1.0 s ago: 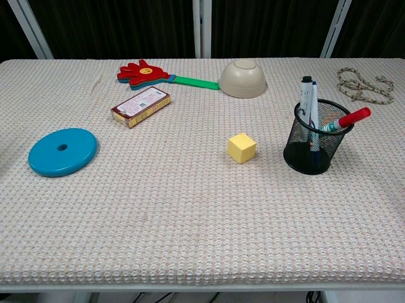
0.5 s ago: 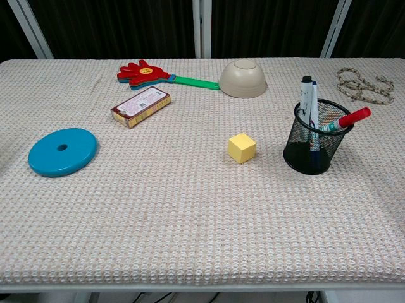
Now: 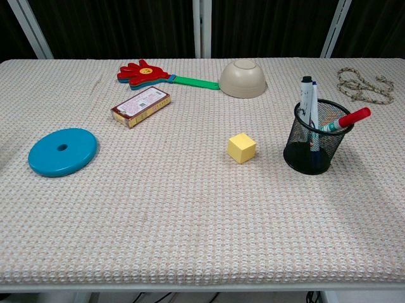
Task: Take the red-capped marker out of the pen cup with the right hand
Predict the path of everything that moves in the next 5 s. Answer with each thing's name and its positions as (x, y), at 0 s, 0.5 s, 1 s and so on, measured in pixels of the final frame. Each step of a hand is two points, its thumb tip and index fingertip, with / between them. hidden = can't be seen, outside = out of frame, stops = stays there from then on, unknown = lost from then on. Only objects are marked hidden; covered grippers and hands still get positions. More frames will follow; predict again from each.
red-capped green marker: (333, 126) (333, 126) (333, 126) (333, 126) (333, 126) (335, 126) (342, 109) (378, 68) (398, 90) (393, 140) (396, 159)
black and white marker: (305, 113) (305, 113) (305, 113) (305, 113) (305, 113) (306, 113) (304, 113) (307, 115) (314, 117) stops
blue and white marker: (315, 124) (315, 124) (315, 124) (315, 124) (315, 124) (315, 124) (313, 124) (316, 124) (323, 123) stops
right robot hand: outside (382, 134)/(359, 89) (360, 130)/(342, 99) (353, 128)/(340, 106) (354, 126)/(345, 110) (355, 124)/(349, 113) (365, 104)/(361, 93) (394, 62)/(391, 51) outside outside outside

